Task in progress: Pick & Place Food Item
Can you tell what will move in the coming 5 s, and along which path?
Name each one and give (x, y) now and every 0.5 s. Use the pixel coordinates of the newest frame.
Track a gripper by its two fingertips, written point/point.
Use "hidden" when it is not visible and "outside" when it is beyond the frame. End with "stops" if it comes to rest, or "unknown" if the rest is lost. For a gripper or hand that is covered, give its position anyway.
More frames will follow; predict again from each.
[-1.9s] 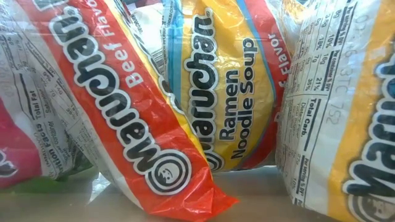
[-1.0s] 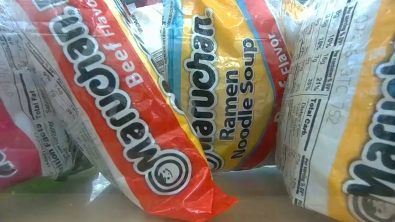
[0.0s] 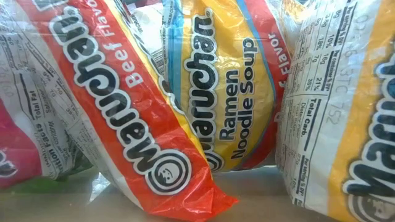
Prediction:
robot's right gripper: outside outside outside/(390, 12) (346, 24)/(307, 46) (298, 30)/(276, 48) (280, 26)/(264, 45) (276, 24)/(261, 43) (275, 25)/(260, 43) (275, 25)/(261, 43) (270, 24)/(257, 42) (238, 47)/(233, 61)

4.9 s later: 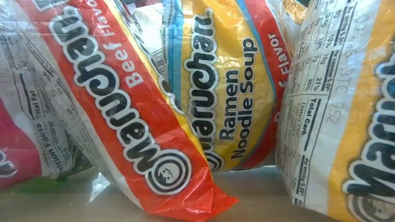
robot's left gripper: (163, 66)/(165, 59) (164, 64)/(167, 57) (165, 62)/(167, 55) (165, 62)/(167, 55) (165, 62)/(167, 55) (172, 47)/(174, 38) (175, 36)/(177, 25) (174, 58)/(174, 51) (184, 62)/(184, 54) (186, 59)/(187, 48) (192, 65)/(196, 53)
robot's right gripper: (248, 42)/(241, 57) (208, 63)/(207, 72) (188, 76)/(188, 83) (190, 82)/(190, 89) (188, 80)/(189, 87) (188, 79)/(188, 86) (188, 79)/(188, 86) (190, 83)/(191, 89) stops

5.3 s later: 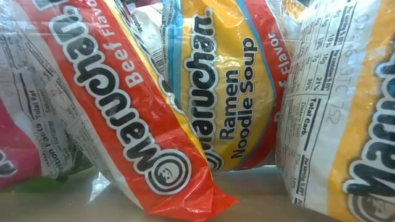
robot's left gripper: (192, 65)/(196, 53) (192, 66)/(197, 50) (203, 71)/(210, 55) (204, 70)/(211, 53) (208, 70)/(213, 53) (209, 70)/(212, 54) (210, 73)/(213, 59) stops
robot's right gripper: (190, 83)/(191, 89) (190, 82)/(190, 89) (192, 84)/(192, 91) (195, 88)/(195, 94) (198, 89)/(197, 95) stops

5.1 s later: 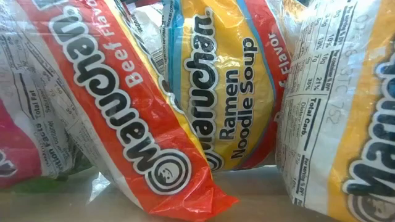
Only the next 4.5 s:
robot's left gripper: (211, 70)/(213, 61) (211, 70)/(213, 60) (211, 70)/(213, 60) (209, 73)/(212, 63) (205, 64)/(209, 56) (171, 47)/(177, 41) (146, 46)/(154, 44) (136, 60)/(145, 60) (139, 81)/(146, 82) (140, 88)/(145, 88)
robot's right gripper: (198, 90)/(199, 97) (198, 89)/(198, 97) (208, 98)/(206, 106) (225, 95)/(221, 103) (258, 78)/(249, 85) (257, 79)/(248, 86) (255, 77)/(246, 85) (253, 76)/(244, 83) stops

